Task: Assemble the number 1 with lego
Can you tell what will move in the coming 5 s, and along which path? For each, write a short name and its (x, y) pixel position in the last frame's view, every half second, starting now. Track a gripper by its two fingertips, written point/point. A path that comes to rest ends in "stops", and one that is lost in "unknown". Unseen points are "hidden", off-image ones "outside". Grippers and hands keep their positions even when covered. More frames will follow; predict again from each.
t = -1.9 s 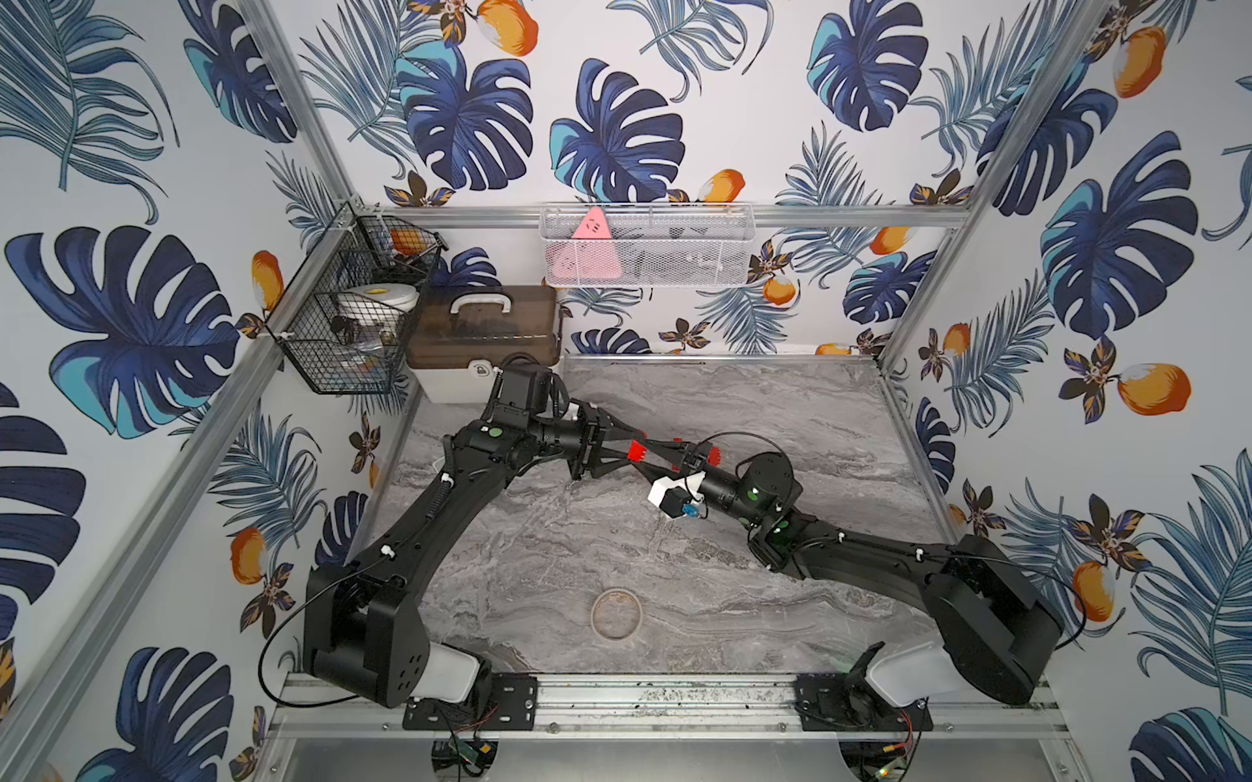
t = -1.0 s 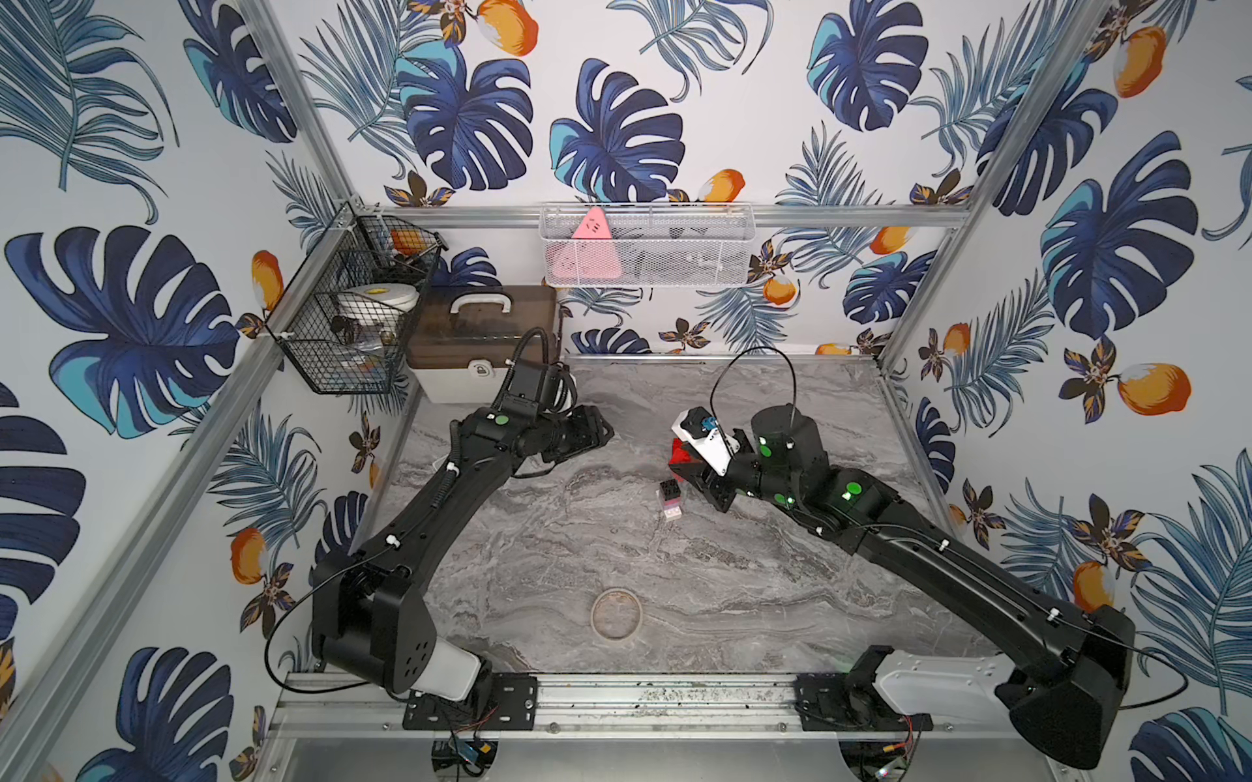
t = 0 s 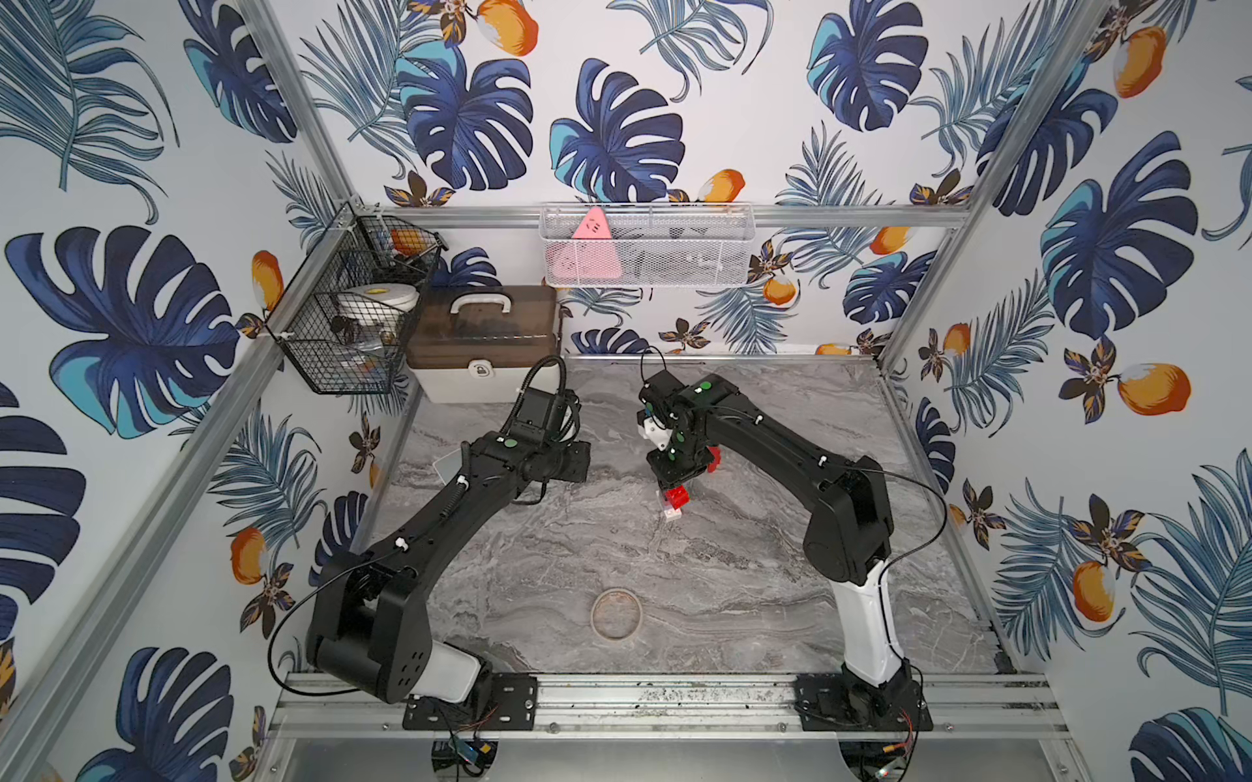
red lego brick: (677, 497) (674, 492) (673, 488) (673, 488) (673, 488) (673, 487) (674, 490) (675, 492) (684, 510) (698, 540) (712, 565)

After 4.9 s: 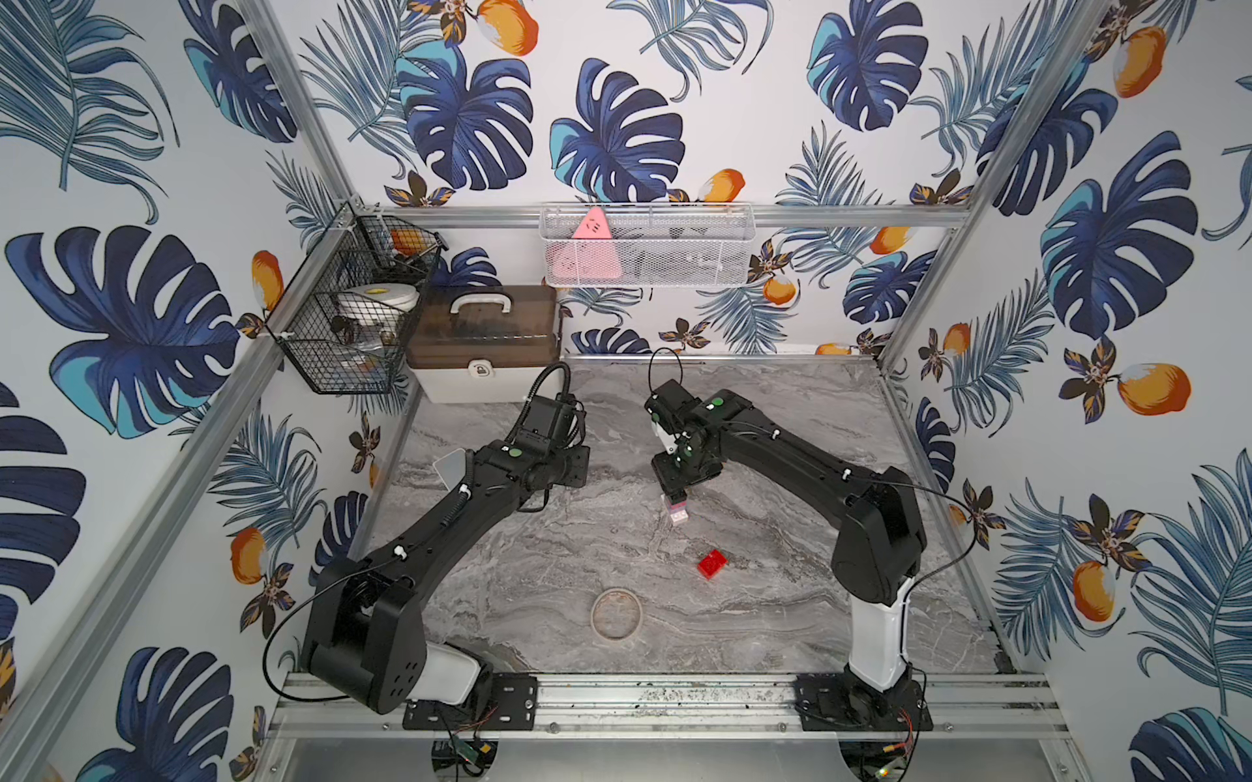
red lego brick: (710, 563) (718, 573) (718, 573) (718, 573) (718, 573) (714, 542) (678, 499) (649, 484) (647, 479) (649, 469) (649, 468)
robot's left gripper: (562, 460)/(586, 463) (597, 476)/(625, 488) (647, 525)/(676, 552) (690, 556)/(711, 588) (703, 564)/(719, 591) (707, 553)/(718, 565) (664, 495)/(678, 494) (639, 499)/(650, 488) (647, 482)/(654, 467) stops
robot's right gripper: (664, 487)/(691, 476) (718, 538)/(743, 533) (733, 534)/(764, 537) (736, 529)/(765, 536) (740, 524)/(766, 534) (747, 522)/(770, 530) (690, 549)/(707, 523) (656, 508)/(672, 477) (650, 486)/(668, 457) (645, 477)/(659, 457) (644, 476)/(659, 454)

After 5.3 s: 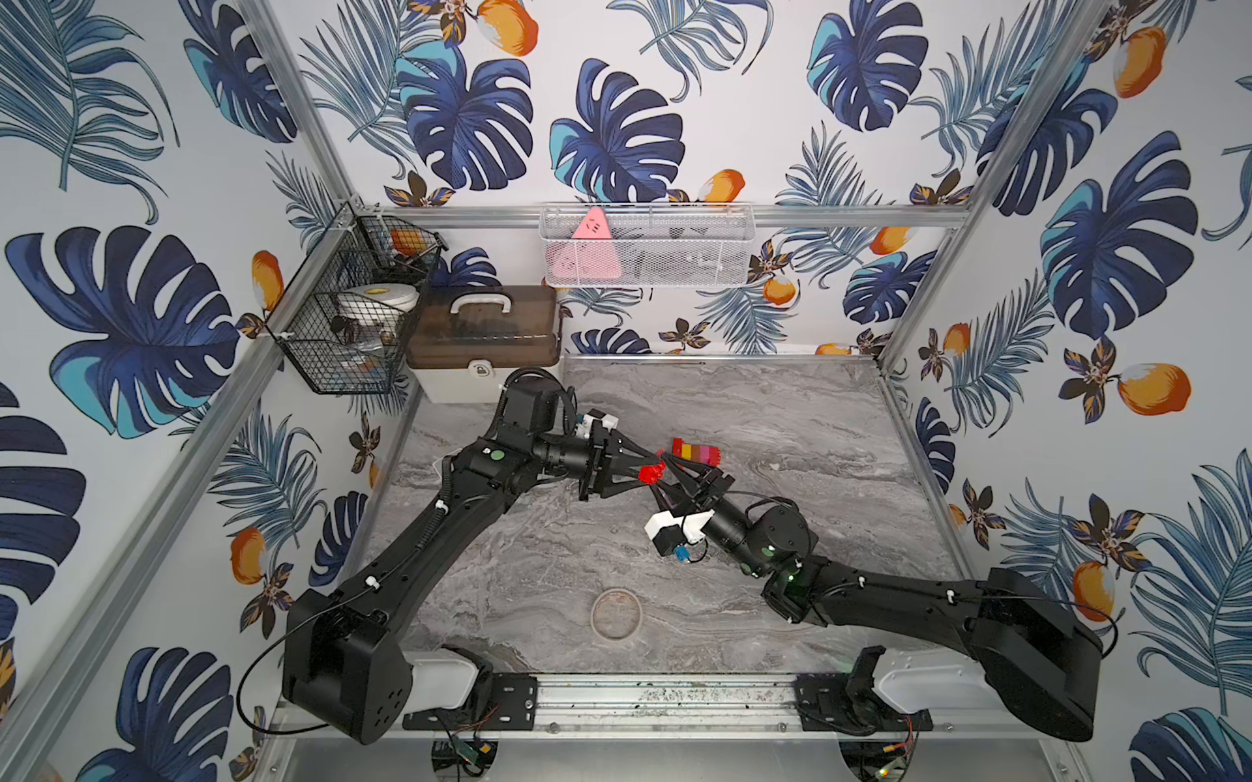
red lego brick: (651, 473) (651, 475) (662, 475) (672, 475) (683, 475) hidden hidden hidden hidden hidden hidden
robot's left gripper: (652, 478)/(658, 462) (652, 481)/(658, 465) (655, 487)/(662, 470) (619, 456)/(635, 430) (591, 450)/(616, 443) (623, 453)/(643, 450) (641, 470)/(657, 466) (652, 485)/(669, 481) stops
robot's right gripper: (649, 476)/(664, 455) (651, 475)/(664, 455) (653, 474)/(662, 460) (668, 498)/(677, 480) (681, 496)/(693, 485) (680, 511)/(696, 505) (675, 508)/(690, 503) stops

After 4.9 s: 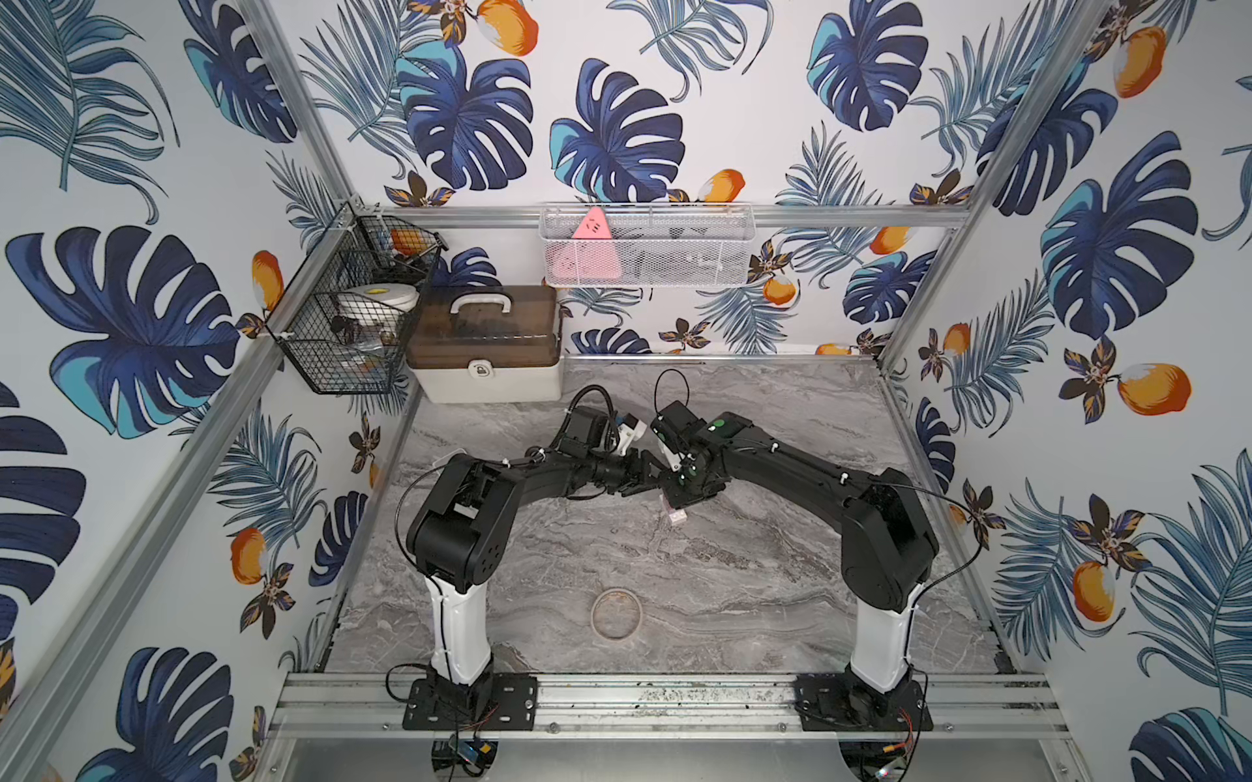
robot's left gripper: (661, 484)/(673, 478) (664, 482)/(672, 479) (662, 485)/(669, 482) (660, 487)/(667, 485) (656, 487)/(663, 484) (654, 487)/(662, 484) (644, 497)/(659, 491) (631, 484)/(647, 478) (623, 488)/(638, 482) stops
robot's right gripper: (673, 502)/(688, 497) (672, 502)/(687, 496) (673, 505)/(688, 499) (671, 507)/(687, 501) (670, 514)/(687, 508) (660, 501)/(688, 493) (678, 478)/(707, 472) (672, 484)/(685, 481) (670, 487)/(679, 485) (661, 478)/(687, 471) (660, 491)/(685, 483)

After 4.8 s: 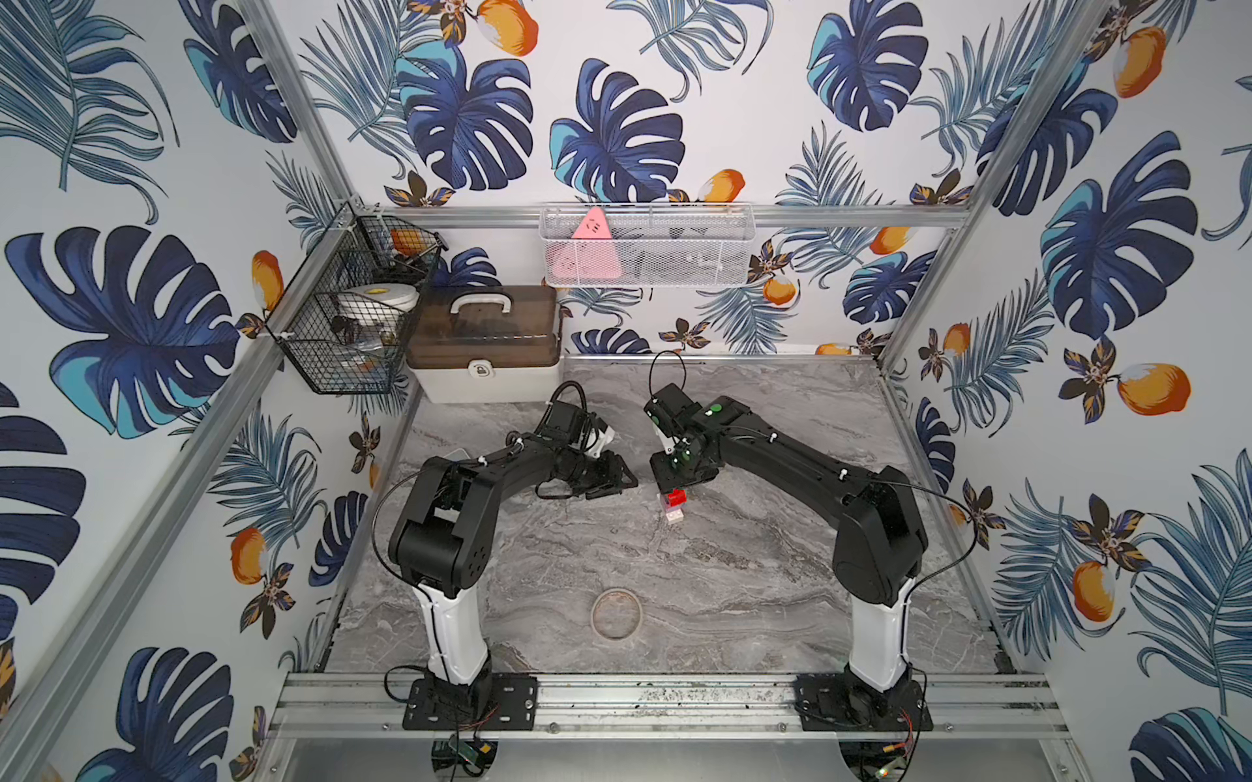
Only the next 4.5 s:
red lego brick: (675, 495) (675, 497) (696, 497) (706, 504) (713, 513) stops
robot's left gripper: (621, 489)/(637, 483) (618, 489)/(634, 482) (618, 489)/(634, 483) (618, 489)/(634, 483) (618, 491)/(633, 485) (613, 486)/(631, 480) (523, 458)/(560, 455) (476, 486)/(518, 477) (492, 475)/(535, 474) (493, 468)/(538, 467)
robot's right gripper: (660, 485)/(686, 477) (667, 491)/(679, 487) (693, 488)/(703, 491) (707, 491)/(713, 499) (705, 499)/(716, 514) (711, 498)/(728, 513) (774, 457)/(807, 463) (800, 456)/(837, 460) (803, 482)/(837, 488) (787, 462)/(831, 467)

